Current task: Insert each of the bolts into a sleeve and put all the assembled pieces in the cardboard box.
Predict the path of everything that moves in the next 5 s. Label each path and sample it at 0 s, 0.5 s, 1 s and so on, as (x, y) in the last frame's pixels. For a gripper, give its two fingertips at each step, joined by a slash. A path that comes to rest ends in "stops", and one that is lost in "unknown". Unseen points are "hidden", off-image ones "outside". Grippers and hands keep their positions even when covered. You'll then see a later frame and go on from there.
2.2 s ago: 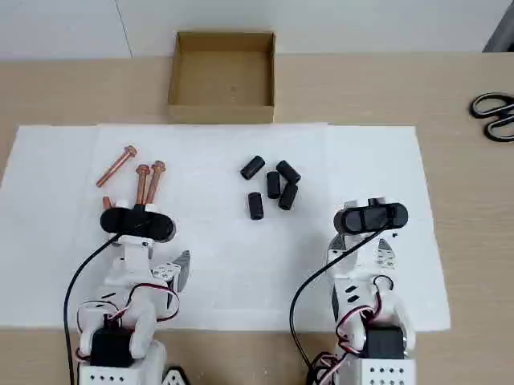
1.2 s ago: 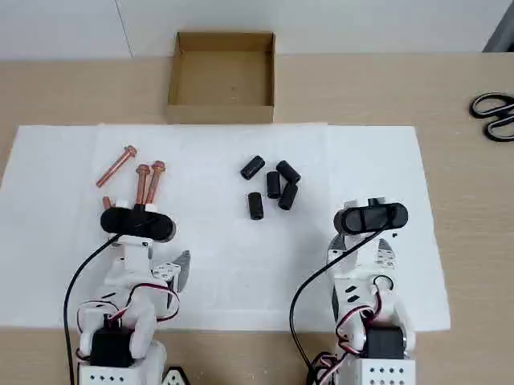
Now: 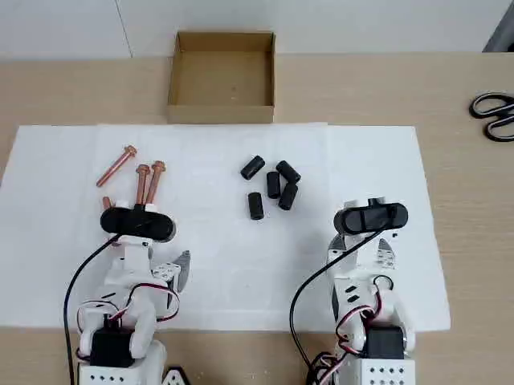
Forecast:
left gripper: (137, 243)/(188, 251) (137, 243)/(188, 251) (137, 243)/(188, 251) (137, 242)/(188, 249) (137, 241)/(188, 248) (137, 241)/(188, 247) (134, 237)/(186, 243) (132, 232)/(183, 238) (125, 227)/(175, 233) (112, 222)/(159, 226) (99, 217)/(144, 220)
right gripper: (340, 234)/(381, 239) (340, 234)/(381, 239) (340, 234)/(381, 239) (340, 234)/(381, 239) (340, 234)/(381, 239) (340, 234)/(381, 239) (340, 234)/(381, 239) (340, 234)/(381, 239) (344, 233)/(387, 237) (356, 230)/(401, 233) (368, 228)/(415, 229)

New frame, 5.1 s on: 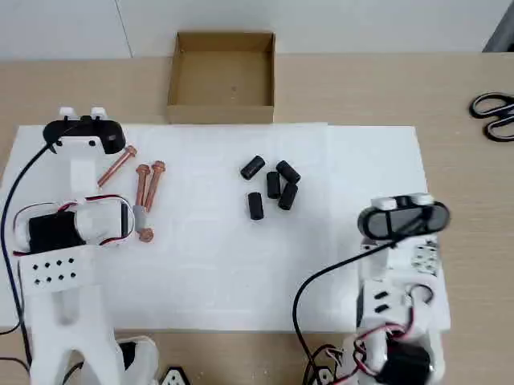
black sleeve: (288, 172) (288, 172) (288, 172) hidden (290, 173) (295, 172) (302, 170) (308, 168) (323, 184) (335, 197) (334, 199)
black sleeve: (288, 197) (288, 197) (288, 197) (288, 197) (288, 197) (291, 198) (296, 200) (300, 201) (308, 205) stops
right gripper: (370, 227)/(418, 228) (414, 201)/(470, 202) (340, 176)/(377, 173) (295, 175)/(328, 169) (279, 178)/(311, 171) (283, 177)/(314, 171) (291, 177)/(321, 171) (299, 176)/(328, 171) (312, 188)/(341, 186) (323, 198)/(350, 198) (321, 201)/(348, 201)

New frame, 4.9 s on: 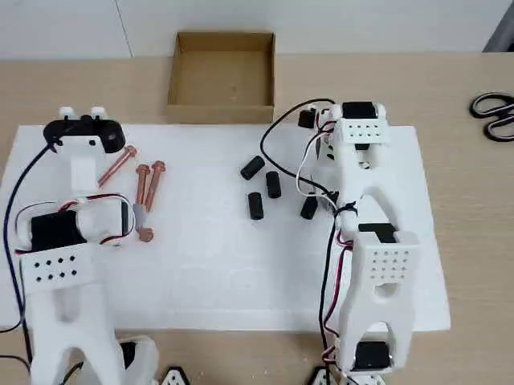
black sleeve: (333, 199) (334, 200) (335, 200) (336, 200) (338, 193) (341, 181) (343, 171) stops
copper bolt: (141, 188) (141, 188) (141, 188) (141, 188) (138, 188) (133, 190) (128, 191) (127, 190) stops
copper bolt: (154, 184) (154, 184) (154, 184) (154, 184) (150, 185) (143, 186) (137, 186) (136, 186) (136, 187) (143, 187) (150, 187)
copper bolt: (133, 221) (133, 221) (133, 221) (133, 221) (133, 222) (132, 223) (132, 224) (127, 226) (121, 229) stops
left gripper: (96, 215)/(141, 216) (96, 215)/(141, 216) (96, 216)/(141, 217) (95, 218)/(139, 220) (99, 210)/(141, 211) (105, 196)/(143, 194) (110, 184)/(145, 181) (112, 180)/(144, 176) (115, 175)/(142, 172) (115, 182)/(138, 180) (116, 188)/(134, 188)
right gripper: (321, 201)/(349, 201) (322, 201)/(347, 201) (325, 201)/(346, 201) (327, 201)/(345, 201) (330, 194)/(346, 194) (333, 181)/(349, 181) (335, 171)/(352, 171) stops

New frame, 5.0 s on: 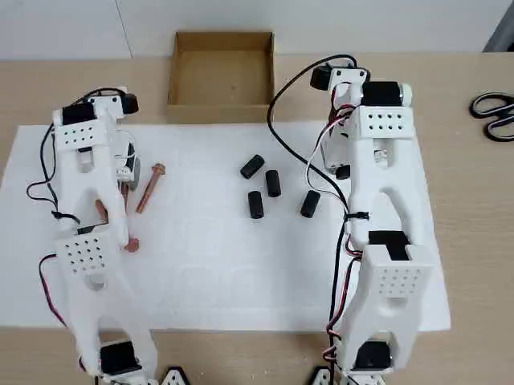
black sleeve: (343, 171) (343, 171) (343, 171) (343, 171) (343, 171) (343, 171) (343, 171) hidden (348, 162) (313, 204) (265, 225)
copper bolt: (124, 189) (124, 189) (124, 186) (125, 185) (128, 182) (129, 167) (122, 150) (90, 144) (92, 160) (124, 156) (182, 167)
left gripper: (116, 188)/(134, 188) (116, 188)/(134, 187) (116, 185)/(133, 184) (118, 184)/(134, 183) (122, 183)/(135, 182) (122, 164)/(136, 164) (114, 144)/(129, 144) (82, 142)/(98, 141) (83, 155)/(101, 151) (112, 150)/(129, 143) (167, 157)/(183, 151)
right gripper: (335, 171)/(352, 171) (335, 171)/(352, 171) (335, 171)/(352, 171) (335, 171)/(352, 171) (335, 171)/(352, 171) (335, 171)/(352, 171) (334, 164)/(351, 164) (332, 141)/(351, 138) (338, 167)/(357, 163) (304, 208)/(322, 201) (256, 229)/(274, 221)

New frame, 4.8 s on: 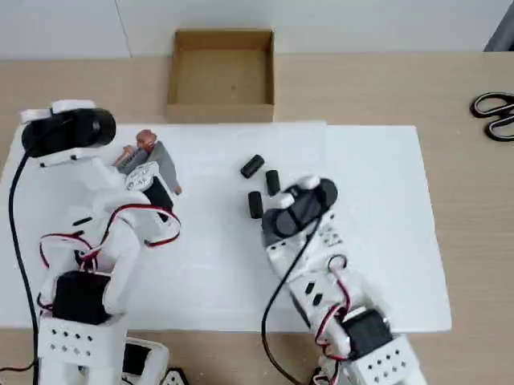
black sleeve: (274, 219) (256, 230) (244, 237) (242, 238) (242, 239) (242, 240) (241, 240) (241, 241) stops
copper bolt: (158, 159) (203, 176) (224, 186) (227, 192) (230, 193) (231, 197) (231, 201) (231, 209) (231, 218) (230, 224) (230, 228)
left gripper: (141, 150)/(158, 143) (188, 164)/(205, 159) (211, 173)/(228, 170) (216, 180)/(232, 178) (219, 182)/(235, 180) (220, 186)/(236, 183) (219, 190)/(235, 188) (219, 199)/(235, 197) (219, 209)/(235, 208) (219, 216)/(235, 215) (218, 220)/(234, 219)
right gripper: (267, 221)/(284, 213) (247, 236)/(264, 227) (235, 246)/(253, 232) (233, 248)/(251, 233) (234, 249)/(251, 231) (234, 250)/(250, 232) (233, 252)/(248, 232) (233, 253)/(248, 234) (233, 255)/(247, 235) stops

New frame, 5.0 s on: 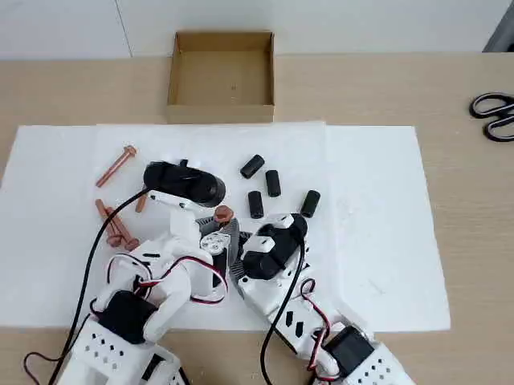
black sleeve: (239, 245) (242, 241) (243, 237) (285, 224) hidden hidden hidden hidden hidden (257, 94) (257, 94)
copper bolt: (230, 228) (236, 229) (240, 231) (284, 220) (305, 176) hidden hidden hidden hidden (253, 83) (254, 83)
left gripper: (218, 220)/(234, 219) (209, 221)/(236, 225) (202, 233)/(231, 237) (116, 210)/(154, 213) (114, 210)/(152, 213) (114, 210)/(152, 213) (116, 217)/(153, 221) (118, 224)/(155, 229) stops
right gripper: (232, 257)/(245, 237) (234, 253)/(249, 233) (236, 245)/(253, 229) (275, 226)/(294, 218) (295, 186)/(314, 179) (260, 79)/(276, 72) (254, 83)/(269, 77) (247, 87)/(263, 82) (245, 77)/(272, 69) (255, 64)/(286, 56) (289, 59)/(324, 51)

